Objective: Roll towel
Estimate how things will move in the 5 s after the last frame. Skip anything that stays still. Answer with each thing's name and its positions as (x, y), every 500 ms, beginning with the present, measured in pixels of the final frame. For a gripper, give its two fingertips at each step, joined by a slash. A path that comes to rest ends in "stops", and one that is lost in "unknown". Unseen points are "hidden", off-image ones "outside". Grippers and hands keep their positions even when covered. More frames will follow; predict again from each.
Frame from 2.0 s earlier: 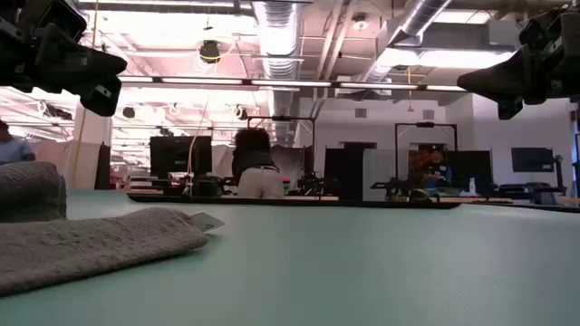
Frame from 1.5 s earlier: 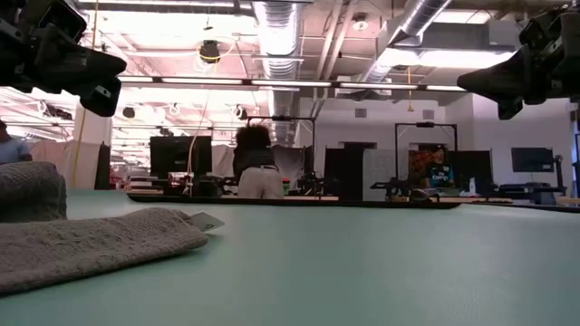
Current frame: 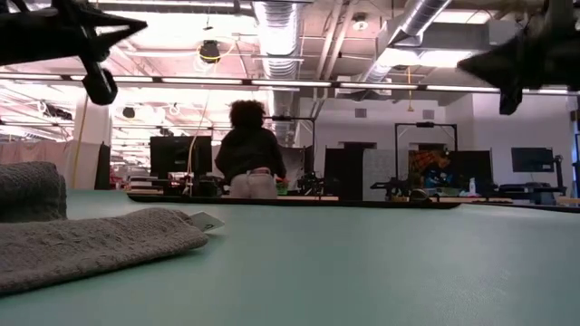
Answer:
robot's left gripper: (148, 22)/(148, 22) (155, 53)/(155, 53) (148, 25)/(148, 25) outside outside outside outside outside outside outside outside
robot's right gripper: (455, 59)/(454, 63) (464, 24)/(463, 30) (465, 23)/(463, 29) outside outside (345, 3)/(350, 34) (317, 40)/(326, 74) (313, 35)/(322, 70) stops

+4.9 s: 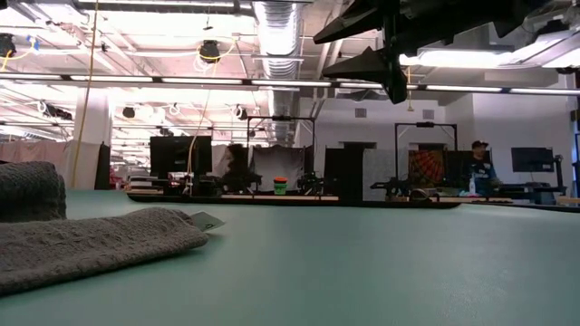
grey towel: (68, 232) (73, 204) (86, 170) (168, 164) (200, 161) (210, 157) (218, 153) (222, 150) (227, 145) stops
robot's left gripper: outside outside (107, 19)/(107, 19) (206, 34)/(206, 34) (246, 35)/(246, 35) outside outside (250, 2)/(250, 2) (250, 4)/(250, 4) outside outside
robot's right gripper: (313, 36)/(322, 70) (312, 34)/(321, 70) outside/(310, 26) outside (330, 39)/(351, 64) (302, 74)/(319, 103) (267, 86)/(272, 117) (261, 44)/(264, 80) (260, 36)/(265, 73) (259, 50)/(267, 85) (265, 71)/(278, 101)

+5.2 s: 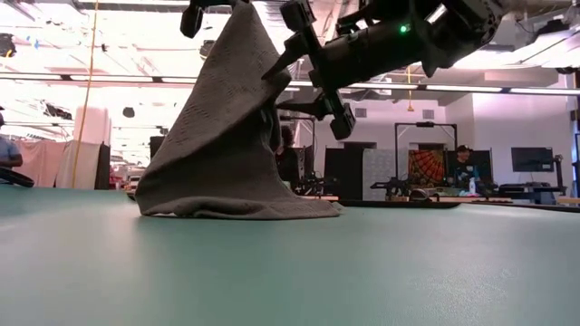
grey towel: (230, 143) (234, 139) (295, 94) (281, 119) (265, 145) (243, 171) (222, 197) (222, 197) (222, 197) (217, 200) (210, 203)
robot's left gripper: outside outside outside outside (204, 94)/(204, 94) (137, 94)/(115, 69) (154, 126)/(137, 104) (198, 141)/(192, 127) (216, 181)/(210, 171) (208, 180)/(203, 168) (200, 144)/(200, 144)
robot's right gripper: (263, 74)/(276, 104) (258, 44)/(259, 46) (310, 5)/(311, 5) (307, 17)/(307, 18) (318, 92)/(320, 93) (321, 138)/(333, 149) (327, 122)/(344, 139) (284, 112)/(308, 132) (280, 105)/(307, 129) (278, 103)/(306, 128) (275, 109)/(299, 127)

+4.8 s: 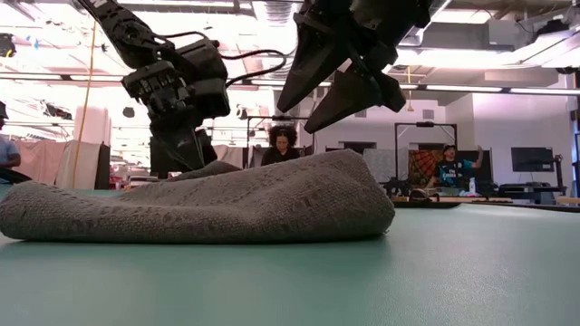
grey towel: (210, 203) (210, 204) (210, 204) (209, 204) (202, 204) (196, 205) (191, 200) (189, 191) (186, 183) (187, 185) (179, 213)
robot's left gripper: (205, 160)/(205, 159) (218, 155)/(218, 155) (216, 171)/(207, 162) (221, 180)/(214, 172) (218, 188)/(209, 179) (192, 181)/(192, 181) (169, 120)/(169, 120) (156, 104)/(156, 104) (145, 110)/(145, 110) (157, 96)/(147, 97) (141, 114)/(116, 115)
robot's right gripper: (277, 106)/(304, 129) (263, 110)/(285, 127) (264, 108)/(286, 126) (264, 102)/(287, 123) (263, 101)/(286, 122) (264, 101)/(287, 123) (271, 100)/(291, 119) (250, 56)/(269, 85) outside/(232, 35) (159, 45)/(192, 73) (164, 58)/(199, 85)

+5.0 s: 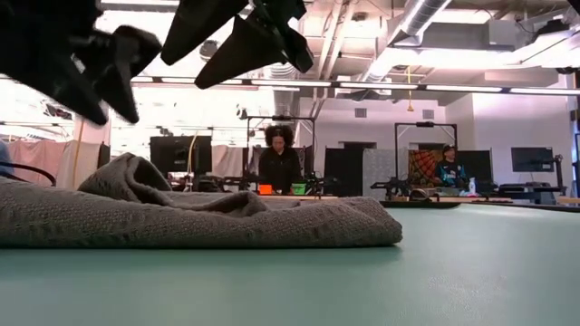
robot's left gripper: (141, 114)/(116, 115) (149, 121)/(145, 114) (150, 134)/(130, 131) (171, 133)/(149, 124) (169, 166)/(146, 158) (172, 173)/(148, 166) (138, 177)/(113, 166) (125, 185)/(120, 184) (112, 189)/(112, 189) (111, 151)/(111, 151) (120, 151)/(120, 151)
robot's right gripper: (164, 58)/(199, 85) (173, 78)/(209, 103) (177, 70)/(216, 98) (200, 81)/(237, 106) (203, 83)/(239, 107) (204, 84)/(241, 108) (204, 84)/(241, 109) (201, 84)/(239, 109) (181, 67)/(221, 97) (149, 85)/(170, 92) (146, 136)/(155, 128)

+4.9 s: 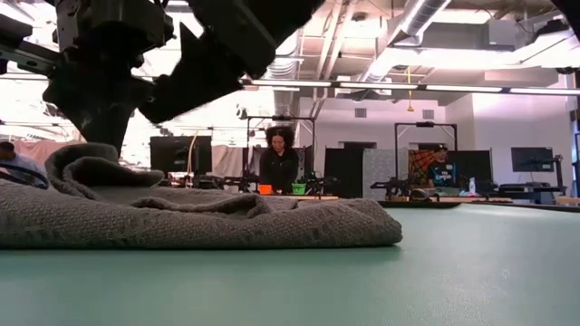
grey towel: (172, 211) (172, 211) (173, 212) (171, 206) (171, 201) (173, 199) (206, 178) (209, 171) (196, 173) (188, 181) (184, 179)
robot's left gripper: (118, 152)/(118, 152) (123, 150)/(123, 150) (112, 156)/(112, 156) (114, 132)/(114, 132) (117, 111)/(117, 111) (129, 103)/(129, 103) (148, 57)/(147, 57) (180, 15)/(178, 14) (186, 90)/(162, 80) (198, 84)/(171, 67) (146, 74)/(121, 52)
robot's right gripper: (152, 120)/(163, 115) (145, 154)/(154, 140) (144, 164)/(151, 148) (141, 162)/(149, 146) (137, 158)/(143, 142) (162, 166)/(163, 165) (223, 67)/(224, 67) (241, 50)/(242, 50) (235, 68)/(236, 68) (236, 82)/(237, 82) (240, 87)/(241, 87)

